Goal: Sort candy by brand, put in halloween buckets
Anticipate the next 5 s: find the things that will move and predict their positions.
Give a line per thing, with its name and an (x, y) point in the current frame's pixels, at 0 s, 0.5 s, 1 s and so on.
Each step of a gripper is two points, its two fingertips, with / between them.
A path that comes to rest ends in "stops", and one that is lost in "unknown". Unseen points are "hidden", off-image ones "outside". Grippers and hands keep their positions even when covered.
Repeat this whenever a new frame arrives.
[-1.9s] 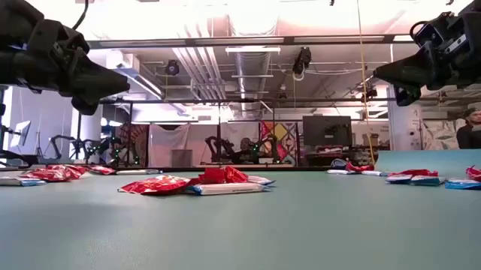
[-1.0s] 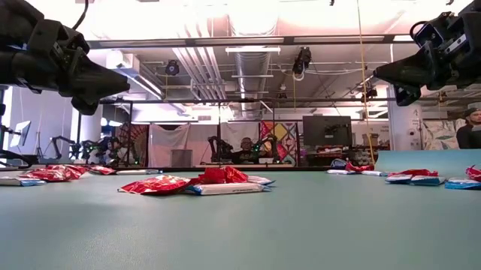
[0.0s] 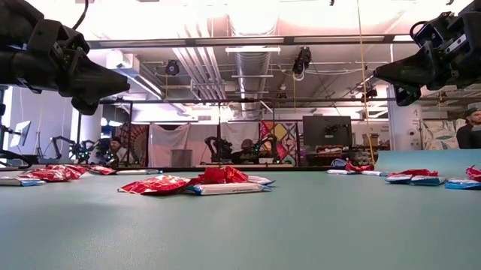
white and blue candy bar: (399, 179) (399, 179) (399, 179) (399, 179) (392, 179) (377, 175) (361, 178) (337, 178) (335, 178) stops
robot's right gripper: (376, 92)/(375, 93) (371, 76)/(371, 77) (376, 115)/(376, 115) (396, 177)/(403, 179) (368, 167)/(394, 174) (355, 182)/(387, 189) (347, 187)/(371, 189) (319, 189)/(335, 187) (318, 192)/(329, 190) (315, 194)/(325, 192) (318, 201)/(326, 198)

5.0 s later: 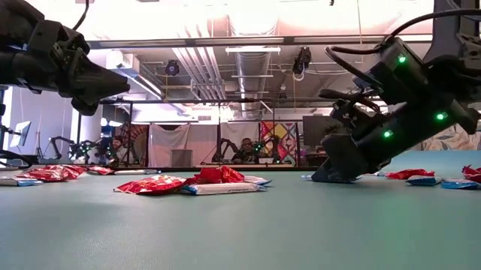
white and blue candy bar: (331, 178) (330, 178) (333, 136) hidden hidden hidden hidden hidden hidden hidden hidden
robot's right gripper: (318, 201)/(326, 198) (319, 211)/(323, 208) (311, 158)/(315, 158) (381, 14)/(376, 29) outside outside outside outside (389, 141)/(424, 147) (401, 191)/(438, 192) (383, 195)/(413, 195)

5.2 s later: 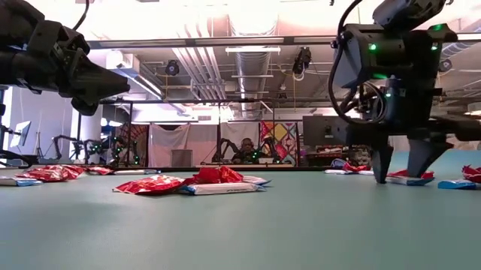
white and blue candy bar: (409, 180) (386, 180) (363, 181) (345, 175) (348, 149) (351, 122) (353, 101) hidden hidden hidden hidden
robot's right gripper: (374, 196)/(399, 196) (312, 174)/(330, 177) (310, 160)/(317, 164) (324, 184)/(324, 182) (329, 223)/(328, 216) (321, 197)/(321, 195) (340, 83)/(339, 87) outside outside outside (444, 22)/(479, 37)

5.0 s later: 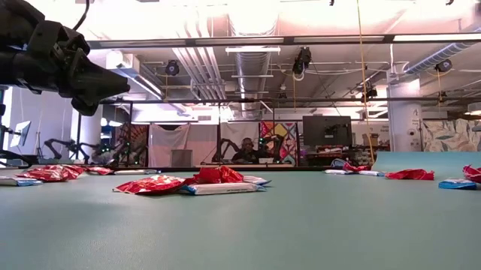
white and blue candy bar: (459, 184) (459, 184) (461, 184) (455, 184) (401, 184) (386, 183) (383, 181) (380, 179) (384, 183) (376, 183) (376, 183)
robot's right gripper: (444, 22)/(479, 37) (397, 143)/(431, 150) (426, 186)/(466, 188) (423, 206)/(462, 208) (366, 185)/(392, 189) (341, 133)/(359, 140) (342, 174)/(361, 175) (343, 173)/(363, 175) (355, 198)/(374, 196) (297, 191)/(315, 189) (358, 163)/(370, 166)

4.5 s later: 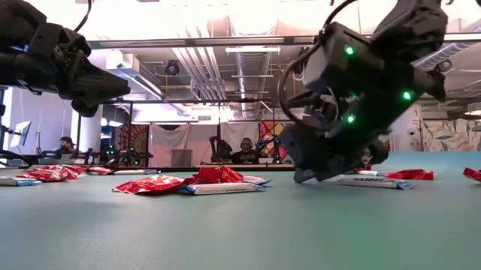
white and blue candy bar: (375, 183) (376, 183) (356, 182) (299, 180) (294, 178) (295, 178) (295, 178) (293, 178) hidden hidden hidden
robot's right gripper: (297, 188)/(315, 186) (359, 161)/(370, 165) (361, 198)/(361, 198) (297, 166)/(297, 166) (284, 154)/(300, 156) (269, 190)/(286, 188) (281, 206)/(293, 203) (290, 224)/(297, 221) (286, 169)/(291, 167) (347, 39)/(346, 52) outside

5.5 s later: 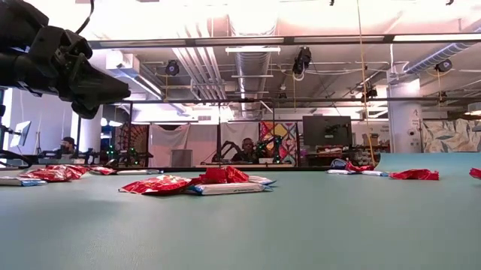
robot's right gripper: outside outside outside outside outside (442, 85)/(464, 87) (286, 100)/(299, 111) (248, 163)/(258, 165) (232, 181)/(242, 180) (241, 177)/(252, 177) (245, 187)/(255, 186)

